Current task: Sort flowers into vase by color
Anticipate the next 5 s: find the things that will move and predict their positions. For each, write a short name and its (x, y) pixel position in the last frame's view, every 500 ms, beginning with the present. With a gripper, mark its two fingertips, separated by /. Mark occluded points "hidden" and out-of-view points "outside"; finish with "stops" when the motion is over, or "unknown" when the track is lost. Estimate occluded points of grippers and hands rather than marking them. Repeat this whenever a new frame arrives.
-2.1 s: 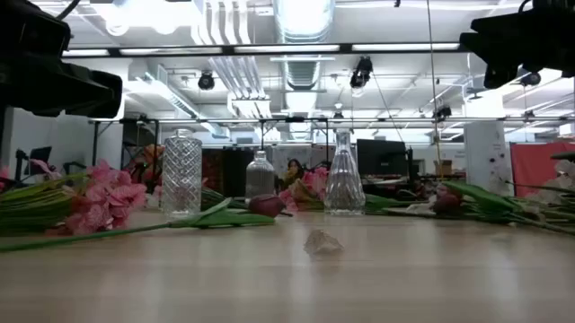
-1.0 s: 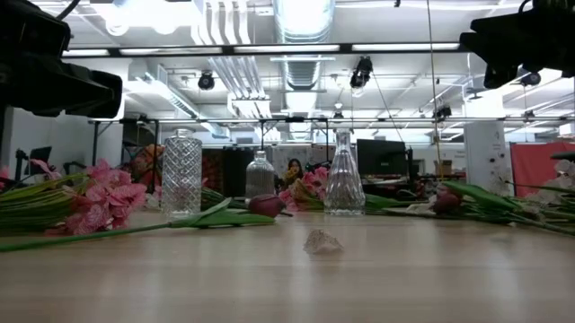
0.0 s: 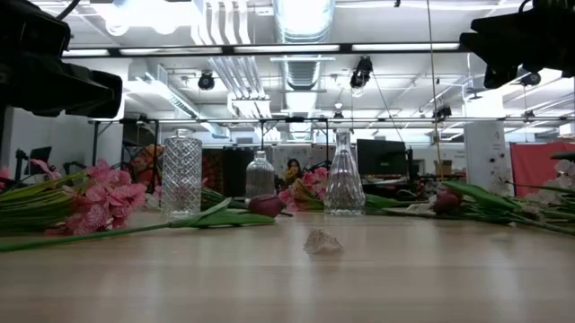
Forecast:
robot's left gripper: (105, 94)/(105, 94) (105, 94)/(105, 94) (105, 94)/(105, 94) (105, 94)/(105, 94) outside outside outside outside outside outside (175, 0)/(175, 0)
robot's right gripper: (466, 42)/(456, 51) (466, 42)/(456, 51) (466, 42)/(456, 51) (466, 42)/(456, 51) (468, 24)/(458, 39) (466, 6)/(457, 22) (438, 52)/(439, 63) (434, 76)/(439, 84) (439, 110)/(450, 118) (468, 172)/(485, 172) (466, 203)/(480, 197)

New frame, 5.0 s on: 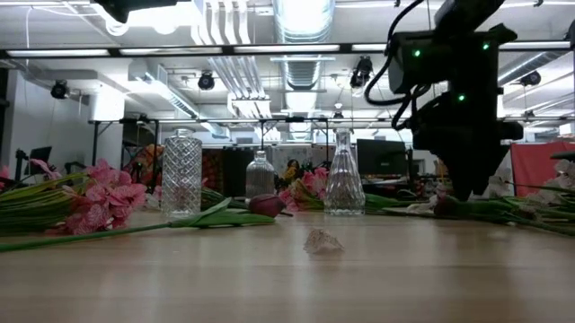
dark red tulip: (492, 211) (493, 211) (488, 202) (468, 171) (405, 113) (356, 56) (344, 23) (351, 25) (355, 27) (354, 34) (352, 42)
robot's right gripper: (467, 201)/(481, 196) (469, 206)/(476, 203) (470, 202)/(471, 202) (449, 167)/(449, 167) (374, 73)/(374, 73) (337, 3)/(337, 3) outside outside outside outside outside

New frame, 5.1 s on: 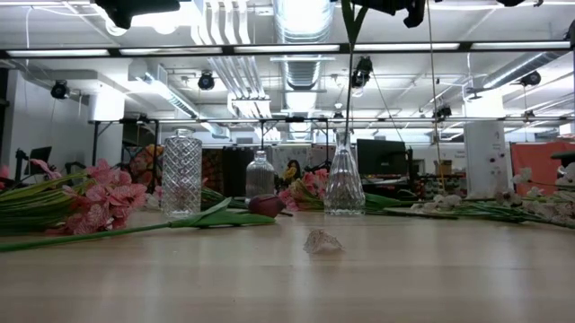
dark red tulip: (352, 43) (350, 45) (349, 46) (349, 55) (348, 64) (348, 74) (351, 83) (355, 91) (359, 97) stops
robot's left gripper: (178, 6)/(178, 6) (178, 6)/(178, 6) (178, 6)/(178, 6) (178, 6)/(178, 6) (178, 6)/(178, 6) (178, 6)/(178, 6) (178, 6)/(178, 6) (179, 5)/(179, 5) (180, 4)/(180, 4) (182, 8)/(182, 8) (196, 21)/(196, 21)
robot's right gripper: (348, 1)/(348, 1) (346, 3)/(346, 3) (346, 4)/(346, 5) (345, 8)/(346, 9) (343, 10)/(350, 18) (341, 20)/(354, 31) (345, 35)/(362, 46) (347, 35)/(364, 45) (325, 36)/(343, 44) (328, 8)/(345, 18) outside

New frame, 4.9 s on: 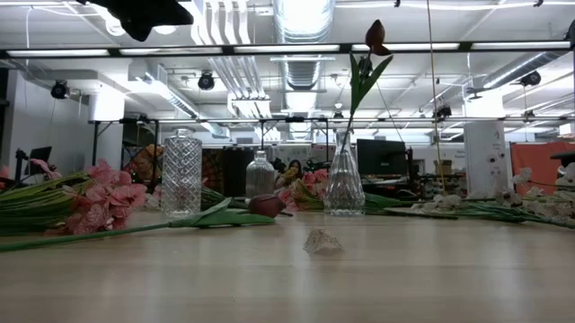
pink flower bunch: (72, 201) (72, 201) (72, 201) (72, 201) (72, 201) (75, 197) (81, 191) (133, 56) (159, 26) (186, 21) (194, 34)
robot's left gripper: (193, 19)/(193, 19) (192, 25)/(192, 25) (86, 52)/(86, 52) outside outside outside outside (90, 70)/(90, 69) outside outside outside

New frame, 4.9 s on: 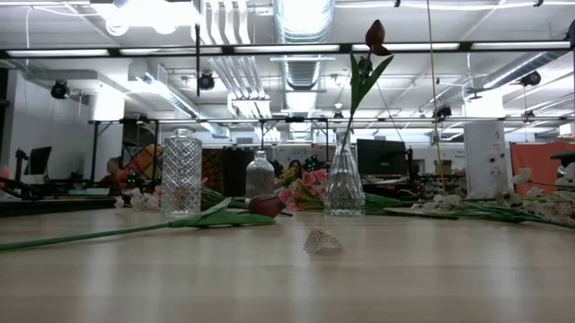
pink flower bunch: (198, 31) (178, 45) (178, 50) (180, 53) (182, 56) (183, 61) (181, 70) (173, 71) (169, 73) (166, 74) (165, 74)
robot's left gripper: outside outside outside outside (181, 1)/(181, 0) (183, 9)/(183, 6) (179, 25)/(182, 16) (166, 13)/outside (159, 35)/(159, 14) (137, 34)/(133, 9) (116, 35)/(111, 8)

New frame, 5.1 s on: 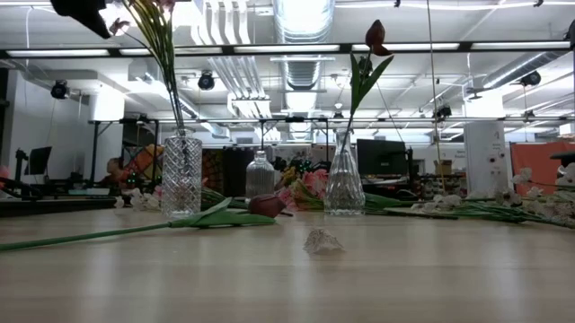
white flower bunch: (485, 210) (485, 210) (485, 210) (485, 210) (485, 210) (485, 210) (478, 210) (470, 204) (468, 182) (461, 140) (454, 99)
white flower bunch: (550, 197) (550, 197) (550, 197) (550, 197) (550, 197) (550, 197) (549, 199) (544, 200) (535, 200) (529, 200) (523, 200)
pink flower bunch: (346, 195) (346, 195) (346, 195) (346, 195) (346, 195) (346, 195) (346, 195) (346, 195) (347, 190) (348, 178) (350, 167)
robot's left gripper: (106, 36)/(102, 11) (82, 28)/outside outside outside outside outside outside outside outside stops
robot's right gripper: outside outside (423, 6)/(431, 26) (481, 86)/(501, 93) (498, 166)/(532, 168) (493, 216)/(531, 217) (495, 227)/(517, 224) (518, 223)/(520, 223) (510, 176)/(511, 177) (485, 113)/(486, 114) (470, 98)/(471, 98)

